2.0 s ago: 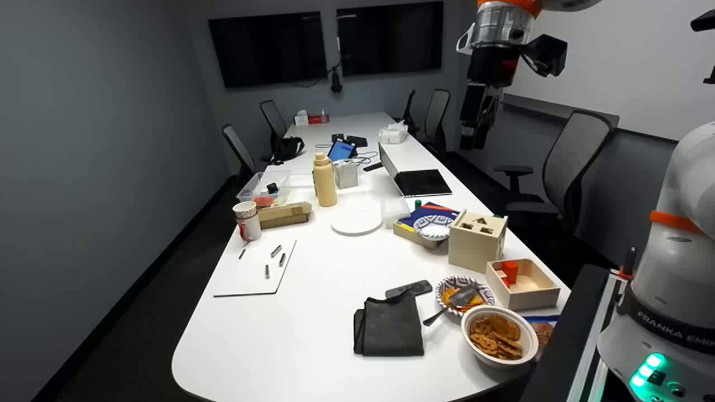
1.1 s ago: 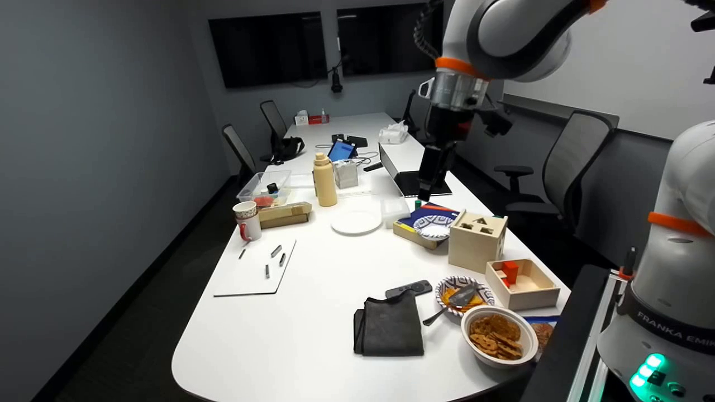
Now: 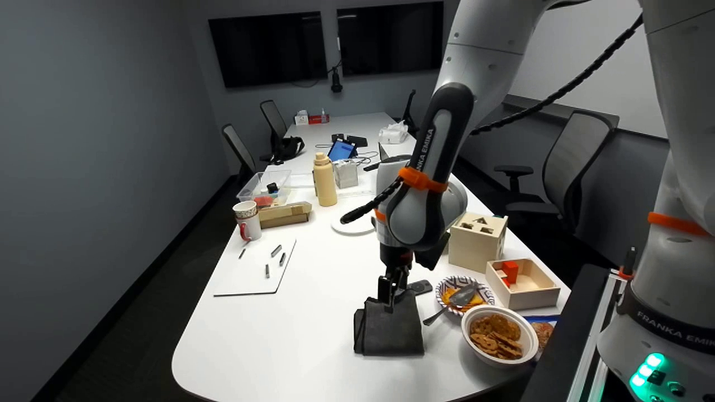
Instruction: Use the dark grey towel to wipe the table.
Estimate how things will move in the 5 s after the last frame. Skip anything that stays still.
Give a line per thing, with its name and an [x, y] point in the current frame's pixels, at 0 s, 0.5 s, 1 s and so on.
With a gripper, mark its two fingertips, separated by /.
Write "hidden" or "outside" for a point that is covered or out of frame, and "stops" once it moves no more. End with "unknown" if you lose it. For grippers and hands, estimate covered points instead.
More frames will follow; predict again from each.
dark grey towel: [389, 325] [389, 325] [388, 326] [381, 324] [372, 287] [373, 258] [383, 255] [392, 253] [388, 250] [374, 262] [386, 261]
gripper: [402, 288]/[389, 310] [391, 304]/[378, 326] [387, 318]/[379, 334] [378, 324]/[376, 328] [366, 291]/[366, 291] [369, 255]/[369, 255] [378, 254]/[378, 254] [389, 257]/[389, 257] [389, 248]/[389, 248] [370, 264]/[370, 264] [380, 266]/[380, 266]

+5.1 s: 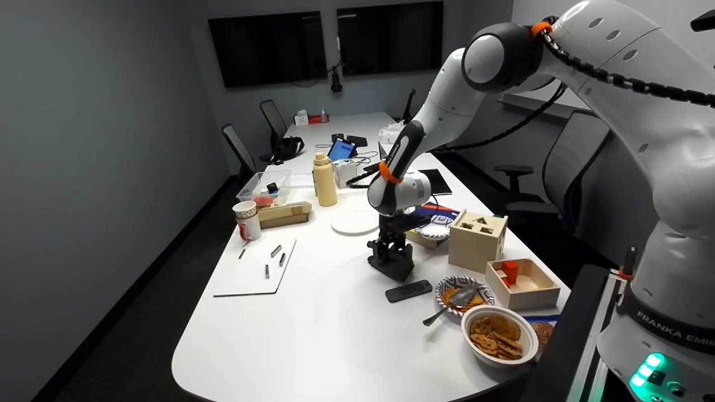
dark grey towel: [391, 260] [395, 256] [398, 257] [400, 264] [412, 260] [407, 259] [407, 262] [413, 266] [420, 269] [413, 270] [401, 269]
black remote control: [409, 290] [409, 290] [409, 290] [409, 290] [409, 290] [409, 290] [411, 294] [414, 300] [417, 306] stops
wooden shape sorter box: [477, 241] [477, 241] [477, 241] [477, 241] [477, 241] [477, 241] [481, 241] [487, 241] [493, 240] stops
gripper: [388, 261]/[388, 261] [405, 252]/[405, 252] [384, 260]/[384, 260] [389, 271]/[389, 271] [410, 260]/[410, 260] [407, 259]/[407, 259] [389, 271]/[389, 271] [392, 283]/[392, 283] [413, 277]/[413, 277] [417, 267]/[417, 267] [397, 272]/[397, 272]

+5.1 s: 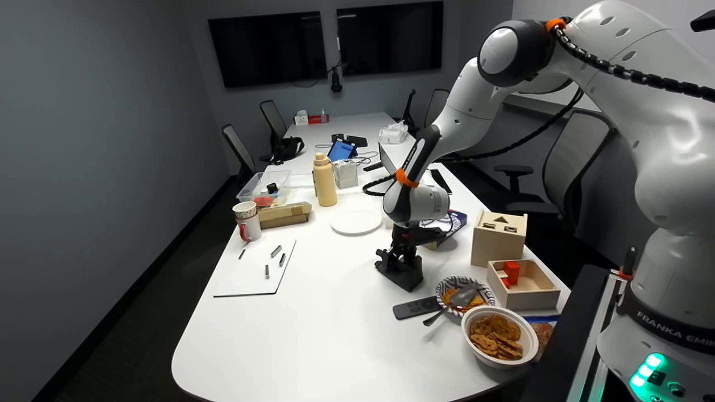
dark grey towel: [400, 269] [399, 265] [398, 260] [394, 259] [389, 266] [387, 267] [385, 287] [391, 322] [400, 341] [400, 350] [401, 359]
gripper: [396, 273]/[396, 273] [398, 276]/[398, 276] [405, 260]/[405, 260] [391, 259]/[391, 259] [384, 271]/[384, 271] [385, 264]/[385, 264] [375, 291]/[375, 291] [385, 327]/[385, 327] [392, 344]/[392, 344] [397, 345]/[395, 352] [386, 323]/[379, 338]

